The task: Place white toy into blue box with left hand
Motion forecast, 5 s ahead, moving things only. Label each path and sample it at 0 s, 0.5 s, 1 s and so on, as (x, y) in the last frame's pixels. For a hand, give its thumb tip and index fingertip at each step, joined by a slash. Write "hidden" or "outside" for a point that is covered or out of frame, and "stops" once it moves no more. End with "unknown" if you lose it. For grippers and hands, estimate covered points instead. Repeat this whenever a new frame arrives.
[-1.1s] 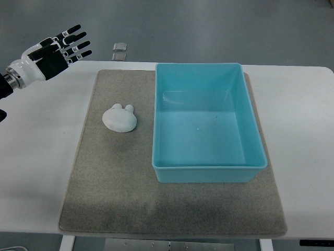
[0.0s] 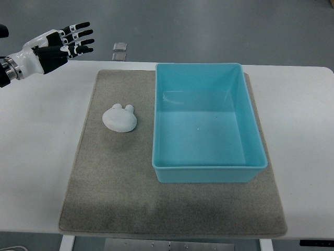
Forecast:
white toy: (120, 119) (120, 119) (120, 119) (120, 119) (120, 119) (119, 119) (113, 108) (100, 76) (106, 39) (158, 63) (184, 90)
black and white robot hand: (93, 50)/(89, 24) (88, 80)/(95, 44) (95, 106)/(105, 65) (110, 131)/(127, 90) (117, 134)/(136, 97) (122, 133)/(134, 112) (119, 118)/(125, 102) (107, 85)/(112, 68) (112, 49)/(119, 30) (162, 75)/(173, 55) (186, 101)/(197, 83)

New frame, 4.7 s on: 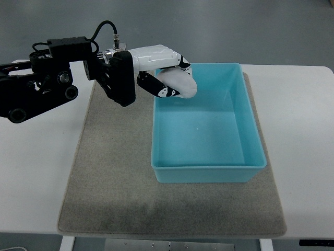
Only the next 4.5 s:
white toy: (177, 82) (188, 94) (189, 110) (188, 113) stops
black and white robot hand: (180, 94)/(192, 75) (190, 105)/(201, 87) (190, 117)/(218, 83) (185, 92)/(203, 45) (164, 57)/(168, 11) (124, 33)/(119, 7) (96, 31)/(90, 17) (85, 25)/(79, 18) stops

